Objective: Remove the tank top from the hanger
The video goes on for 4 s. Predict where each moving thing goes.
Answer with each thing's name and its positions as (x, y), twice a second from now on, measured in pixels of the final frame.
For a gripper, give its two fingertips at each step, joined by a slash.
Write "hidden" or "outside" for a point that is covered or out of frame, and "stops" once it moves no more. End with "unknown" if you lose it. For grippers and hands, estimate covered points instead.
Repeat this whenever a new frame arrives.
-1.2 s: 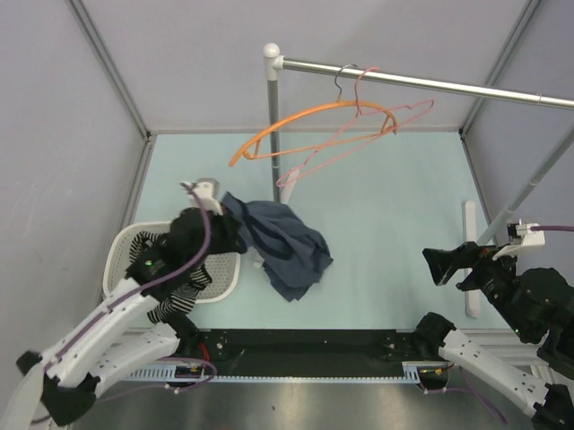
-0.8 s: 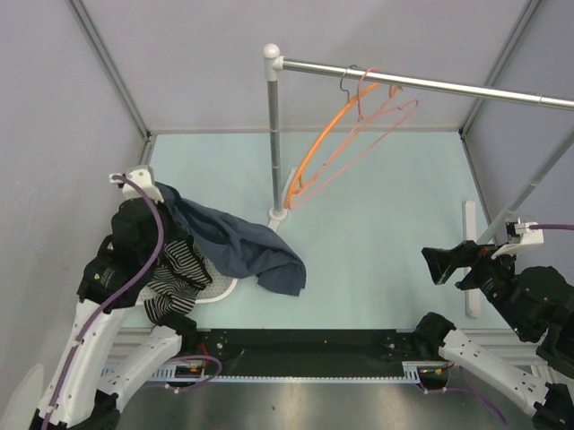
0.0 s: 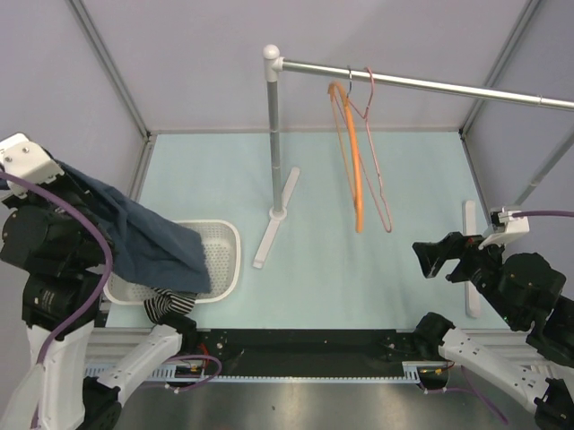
navy blue tank top: (135, 235) (158, 241) (181, 248) (182, 243) stops
black and white striped garment: (165, 280) (164, 281) (162, 279) (159, 272) (157, 273) (158, 271) (163, 266) stops
orange plastic hanger: (348, 150) (353, 138) (348, 141) (341, 148) (337, 145) (330, 136) (332, 130) (331, 134) (330, 138)
pink wire hanger: (370, 152) (363, 145) (361, 145) (358, 150) (354, 145) stops
robot's left gripper: (39, 168)/(40, 167) (160, 224)/(160, 224) (174, 268)/(174, 268) (163, 275)/(176, 248) (156, 288)/(170, 257) (171, 284)/(172, 280) (170, 243)/(170, 243) (173, 262)/(181, 241) (163, 235)/(182, 208)
robot's right gripper: (413, 242)/(446, 239) (413, 244)/(446, 241) (413, 247)/(446, 244) (412, 251)/(444, 248) (407, 254)/(437, 249) (411, 257)/(441, 251) (413, 258)/(442, 252) (410, 257)/(439, 252) (370, 257)/(397, 256)

